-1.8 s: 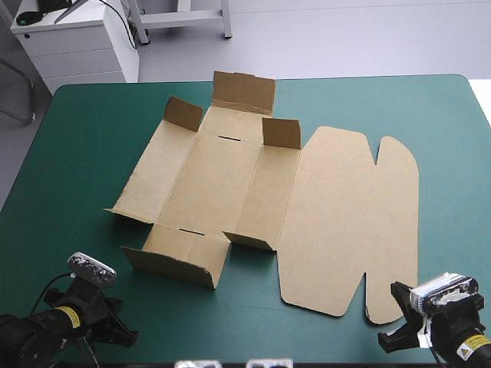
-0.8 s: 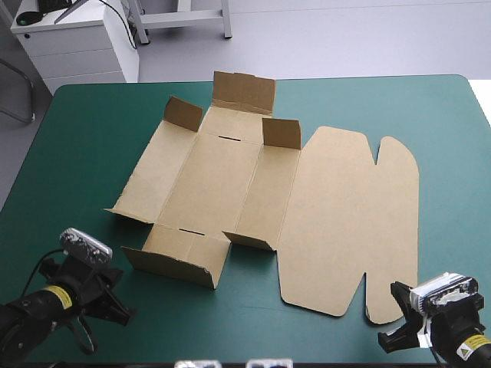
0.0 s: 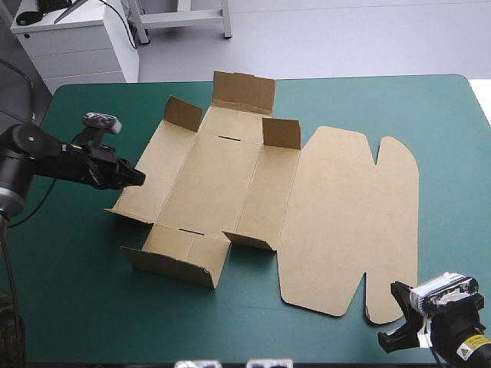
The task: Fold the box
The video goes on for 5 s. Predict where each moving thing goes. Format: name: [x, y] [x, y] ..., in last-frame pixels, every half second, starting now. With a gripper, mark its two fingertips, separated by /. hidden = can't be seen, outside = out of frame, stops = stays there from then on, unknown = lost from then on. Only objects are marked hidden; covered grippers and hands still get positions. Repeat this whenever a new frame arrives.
brown cardboard box: [277, 204] [277, 204] [277, 204] [277, 204] [277, 204] [279, 204] [285, 203] [288, 208] [296, 213] [302, 223] [288, 239]
left gripper: [145, 178]/[135, 176] [117, 174]/[104, 180] [109, 170]/[93, 179] [127, 170]/[109, 177] [141, 179]/[121, 186] [155, 187]/[140, 192] [167, 196]/[163, 197] [170, 192]/[166, 192] [178, 171]/[174, 172] [192, 155]/[189, 153] [204, 167]/[203, 163]

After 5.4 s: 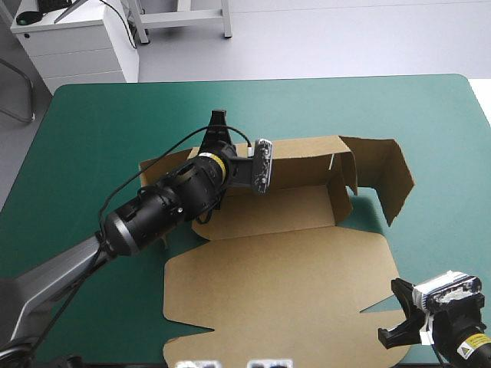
brown cardboard box: [276, 253] [275, 256] [274, 254] [274, 254] [274, 255] [273, 254] [268, 256] [266, 257] [265, 257] stops
right gripper: [393, 282]/[427, 278] [393, 274]/[428, 269] [393, 238]/[427, 232] [383, 190]/[414, 185] [369, 141]/[398, 137] [366, 148]/[392, 146] [361, 163]/[385, 161] [346, 185]/[370, 177] [335, 204]/[361, 192] [326, 223]/[354, 208] [314, 216]/[341, 202]

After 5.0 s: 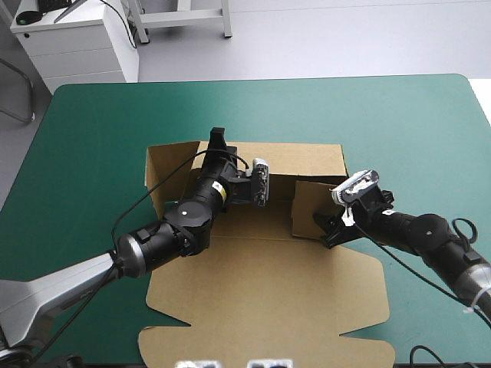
brown cardboard box: [262, 258] [265, 259] [268, 260] [275, 265] [275, 265] [275, 265] [275, 265] [275, 264] [274, 261] [278, 258] [285, 256]
left gripper: [220, 179]/[220, 175] [222, 182]/[222, 170] [228, 191]/[229, 160] [248, 217]/[255, 179] [262, 243]/[275, 205] [236, 236]/[249, 206] [171, 204]/[185, 187] [107, 171]/[120, 168] [69, 152]/[82, 157] stops
right gripper: [314, 216]/[341, 202] [321, 207]/[339, 197] [328, 202]/[334, 199] [328, 202]/[334, 199] [328, 202]/[334, 199] [328, 201]/[334, 199] [329, 200]/[334, 198] [329, 199]/[334, 197] [331, 191]/[337, 189] [345, 187]/[350, 185] [361, 188]/[366, 186]

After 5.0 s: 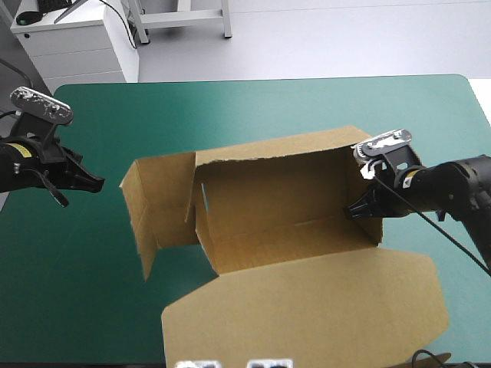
brown cardboard box: [285, 256] [293, 269] [294, 271] [295, 271] [295, 271] [295, 271] [295, 271] [295, 256] [296, 227] [294, 213] [290, 195]
left gripper: [68, 153]/[81, 158] [68, 153]/[81, 158] [67, 153]/[81, 159] [67, 153]/[81, 159] [67, 153]/[81, 159] [67, 153]/[81, 159] [68, 153]/[82, 159] [67, 152]/[81, 158] [53, 148]/[69, 154] [64, 149]/[82, 155] [107, 154]/[127, 162]
right gripper: [361, 188]/[367, 186] [348, 203]/[354, 201] [339, 194]/[351, 189] [337, 177]/[360, 169] [336, 192]/[361, 184] [338, 207]/[362, 200] [351, 215]/[356, 212] [356, 189]/[361, 187] [366, 141]/[371, 140] [371, 129]/[376, 127] [375, 117]/[380, 116]

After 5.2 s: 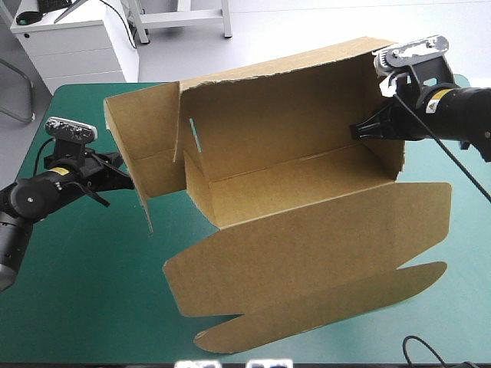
brown cardboard box: [288, 189] [293, 194] [298, 199] [296, 199] [282, 193] [270, 188] [269, 189] [269, 191] [267, 187] [268, 189] [268, 192]
left gripper: [120, 156]/[140, 164] [149, 161]/[158, 157] [178, 167]/[177, 150] [198, 165]/[187, 141] [205, 149]/[186, 128] [212, 137]/[189, 119] [222, 147]/[213, 137] [218, 153]/[215, 148] [132, 120]/[131, 118] [19, 139]/[27, 142] [40, 148]/[52, 151]
right gripper: [376, 113]/[381, 112] [373, 114]/[378, 112] [370, 114]/[375, 113] [365, 113]/[371, 112] [357, 111]/[363, 110] [350, 109]/[356, 108] [348, 108]/[354, 107] [350, 110]/[355, 108] [352, 111]/[358, 109] stops

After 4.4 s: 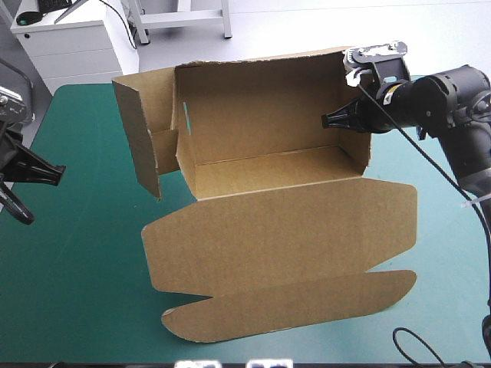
brown cardboard box: [269, 188] [267, 192] [270, 192] [274, 191] [280, 190] [288, 190] [293, 191] [296, 192] [293, 191] [283, 188] [271, 185]
left gripper: [14, 136]/[21, 140] [37, 148]/[48, 152] [51, 145]/[65, 149] [86, 143]/[94, 143] [148, 143]/[136, 131] [161, 131]/[150, 122] [185, 136]/[172, 124] [201, 141]/[188, 126] [206, 143]/[193, 127] [207, 135]/[192, 122] [209, 123]/[190, 114]
right gripper: [354, 111]/[359, 110] [353, 113]/[358, 112] [357, 113]/[362, 112] [361, 113]/[367, 112] [365, 112]/[371, 111] [369, 110]/[374, 109] [368, 108]/[374, 107] [369, 107]/[374, 106] [367, 107]/[372, 106] [361, 107]/[366, 106] [354, 106]/[359, 105]

